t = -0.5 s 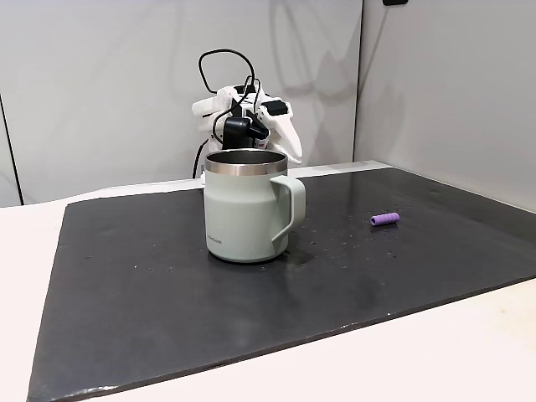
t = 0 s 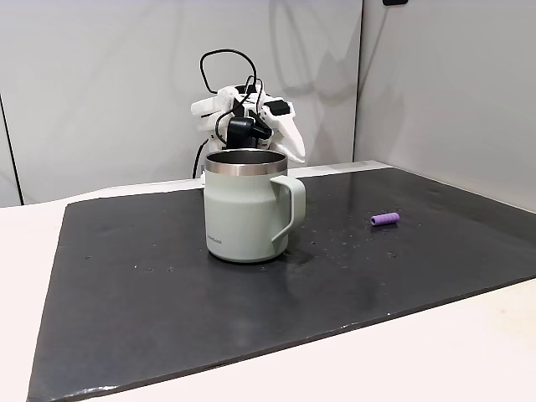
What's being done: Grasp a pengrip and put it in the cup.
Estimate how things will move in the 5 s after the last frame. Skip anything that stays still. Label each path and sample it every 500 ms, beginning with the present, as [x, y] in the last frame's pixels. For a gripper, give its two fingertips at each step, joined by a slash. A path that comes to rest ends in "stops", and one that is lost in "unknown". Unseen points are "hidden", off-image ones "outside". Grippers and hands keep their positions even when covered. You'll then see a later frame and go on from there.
purple pen grip: [385, 219] [385, 219] [385, 219] [385, 219] [385, 219] [385, 219] [385, 219] [384, 218] [383, 209] [392, 169] [379, 124]
white robot gripper: [303, 162]/[299, 162] [319, 132]/[315, 132] [335, 102]/[331, 103] [363, 109]/[355, 115] [391, 138]/[366, 145] [393, 186]/[367, 183] [395, 213]/[372, 206] [388, 223]/[372, 217] [380, 212]/[374, 209] [391, 171]/[383, 169] [376, 125]/[369, 125]

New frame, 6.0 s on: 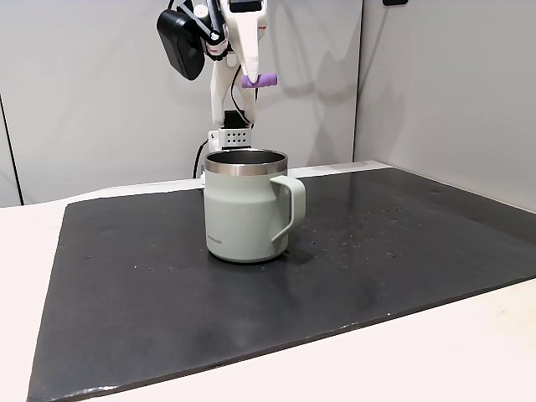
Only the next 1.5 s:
white robot gripper: [254, 81]/[252, 83] [253, 74]/[252, 83] [249, 50]/[249, 88] [250, 50]/[250, 89]

